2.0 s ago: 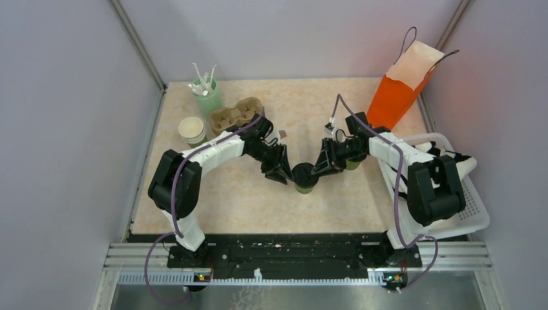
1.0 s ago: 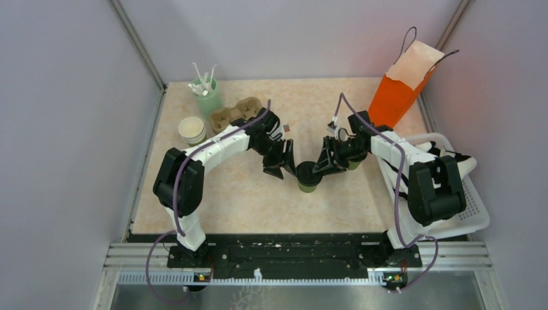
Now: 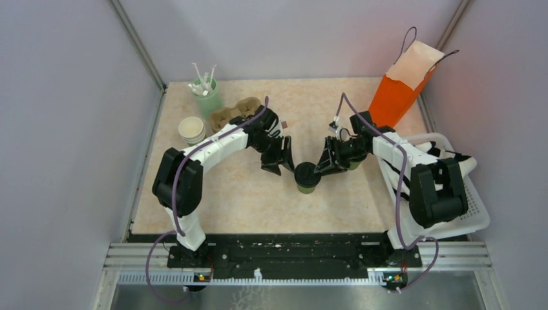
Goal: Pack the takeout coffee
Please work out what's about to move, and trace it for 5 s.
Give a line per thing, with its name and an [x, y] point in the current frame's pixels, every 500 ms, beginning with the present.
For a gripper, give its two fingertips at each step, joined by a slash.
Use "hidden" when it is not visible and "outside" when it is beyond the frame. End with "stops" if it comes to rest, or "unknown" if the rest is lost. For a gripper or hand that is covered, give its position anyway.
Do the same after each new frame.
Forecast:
green coffee cup with black lid: [307, 177] [308, 178] [308, 178] [310, 180] [315, 185] stops
robot's left gripper: [281, 174]/[294, 172] [280, 176]/[295, 174] [285, 170]/[299, 166] [297, 174]/[304, 172] [292, 181]/[304, 179] [295, 176]/[308, 174] [303, 179]/[309, 178] [303, 187]/[310, 186] [297, 188]/[310, 188] [300, 186]/[311, 184] [300, 193]/[308, 192]
robot's right gripper: [315, 172]/[321, 174] [314, 172]/[321, 175] [314, 169]/[321, 171] [309, 162]/[314, 164] [307, 160]/[318, 162] [320, 174]/[335, 176] [321, 183]/[327, 185] [319, 170]/[330, 172] [319, 179]/[336, 180] [320, 181]/[331, 185] [322, 182]/[330, 186]

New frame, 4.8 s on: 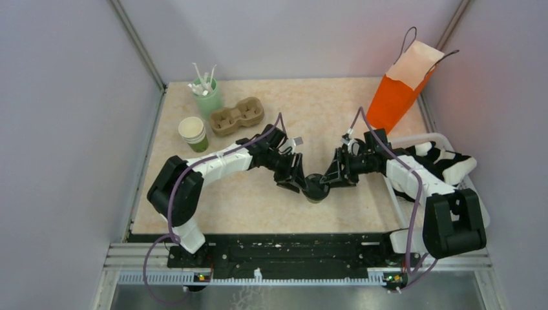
robot's right gripper: [321, 181]/[329, 185] [323, 181]/[330, 185] [324, 178]/[333, 185] [326, 183]/[332, 188] [326, 185]/[332, 189] [327, 185]/[331, 189] [327, 185]/[331, 189] [327, 185]/[331, 189] [327, 185]/[331, 189] [327, 184]/[332, 188] [329, 177]/[340, 184]

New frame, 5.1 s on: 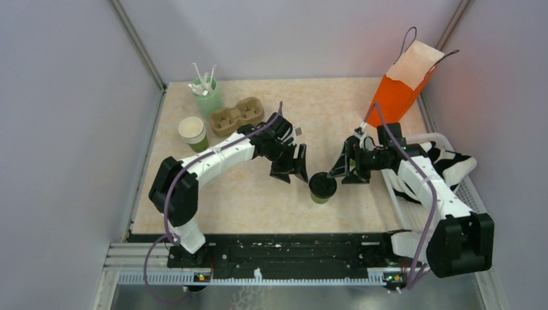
green coffee cup with black lid: [323, 188] [323, 188] [323, 188] [323, 188] [331, 186] [350, 180] [358, 178] stops
robot's left gripper: [291, 181]/[307, 181] [275, 170]/[294, 170] [268, 176]/[287, 176] [266, 177]/[285, 177] [265, 176]/[285, 177] [266, 175]/[286, 177] [263, 161]/[285, 162] [236, 123]/[255, 123] [250, 104]/[263, 104] [257, 110]/[263, 110] [259, 110]/[263, 110]
robot's right gripper: [327, 176]/[341, 182] [317, 184]/[341, 174] [312, 187]/[335, 175] [313, 187]/[335, 176] [318, 185]/[340, 177] [350, 174]/[374, 173] [346, 172]/[374, 171] [328, 150]/[353, 149] [325, 153]/[350, 148] stops

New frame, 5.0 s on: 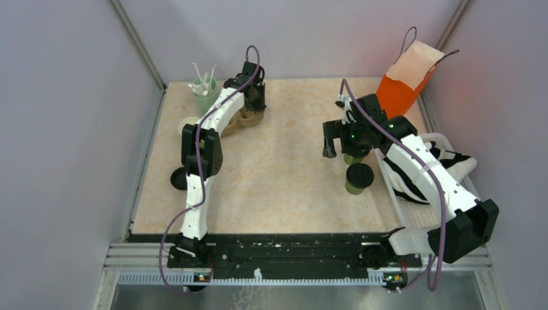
cardboard cup carrier: [237, 116] [237, 116] [238, 115] [243, 114] [254, 116] [263, 117] [259, 116] [259, 116] [258, 114] [259, 105] [257, 89]
cardboard cup carrier: [237, 117] [237, 117] [238, 117] [243, 117] [254, 118] [263, 120] [259, 119] [259, 118] [257, 118] stops
robot's left gripper: [259, 110]/[263, 110] [261, 110]/[261, 110] [260, 106]/[260, 106] [262, 100]/[262, 100] [265, 90]/[265, 90] [267, 91]/[267, 91] [282, 92]/[282, 92] [287, 83]/[287, 83] [270, 83]/[270, 83] [266, 77]/[266, 77] [253, 66]/[253, 66]
robot's right gripper: [325, 153]/[349, 148] [324, 154]/[348, 148] [324, 154]/[348, 148] [325, 153]/[349, 147] [325, 153]/[349, 147] [325, 155]/[349, 149] [325, 155]/[349, 149] [325, 155]/[349, 149] [325, 155]/[349, 149] [325, 155]/[349, 149] [322, 143]/[346, 140]

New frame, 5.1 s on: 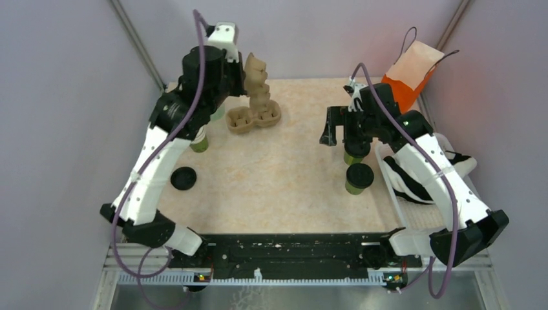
orange paper bag: [404, 86] [404, 86] [404, 86] [404, 86] [404, 86] [391, 90] [357, 97] [301, 127] [278, 163] stops
cardboard cup carrier: [256, 85] [258, 119] [259, 136] [257, 135] [258, 135] [258, 135] [250, 133] [218, 127] [204, 119] [210, 97] [238, 81]
robot's left gripper: [244, 74]/[244, 74] [239, 112]/[239, 112] [247, 128]/[247, 128] [242, 126]/[242, 126] [250, 123]/[250, 123] [249, 122]/[249, 122] [242, 120]/[242, 120] [203, 119]/[203, 119] [189, 114]/[189, 114] [186, 89]/[186, 89] [213, 65]/[213, 65]
robot's right gripper: [322, 140]/[346, 138] [328, 137]/[353, 139] [364, 75]/[395, 80] [371, 80]/[397, 71] [388, 93]/[402, 84] [388, 85]/[388, 84] [337, 90]/[338, 90] [280, 127]/[281, 127] [253, 161]/[255, 159] [234, 153]/[254, 139] [285, 102]/[308, 96]

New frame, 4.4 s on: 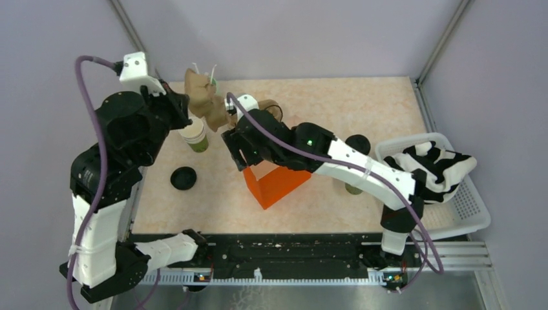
cardboard cup carrier: [206, 99] [234, 84] [261, 68] [261, 65] [269, 71] [275, 72] [276, 73] [287, 73] [328, 50] [342, 92] [336, 113]
robot's left gripper: [186, 96]/[186, 96] [208, 67]/[208, 67] [226, 62]/[226, 62] [213, 64]/[213, 64] [223, 73]/[223, 73] [227, 73]/[227, 73] [227, 75]/[227, 75] [226, 84]/[225, 71] [215, 134]/[232, 111] [234, 171]/[254, 157] [247, 166]/[250, 164]
robot's right gripper: [233, 156]/[251, 144] [274, 106]/[298, 97] [307, 101]/[328, 90] [314, 103]/[331, 79] [312, 92]/[323, 72] [312, 85]/[317, 76] [315, 81]/[317, 79] [325, 82]/[325, 81] [358, 74]/[358, 74] [369, 110]/[369, 110] [377, 118]/[378, 118]

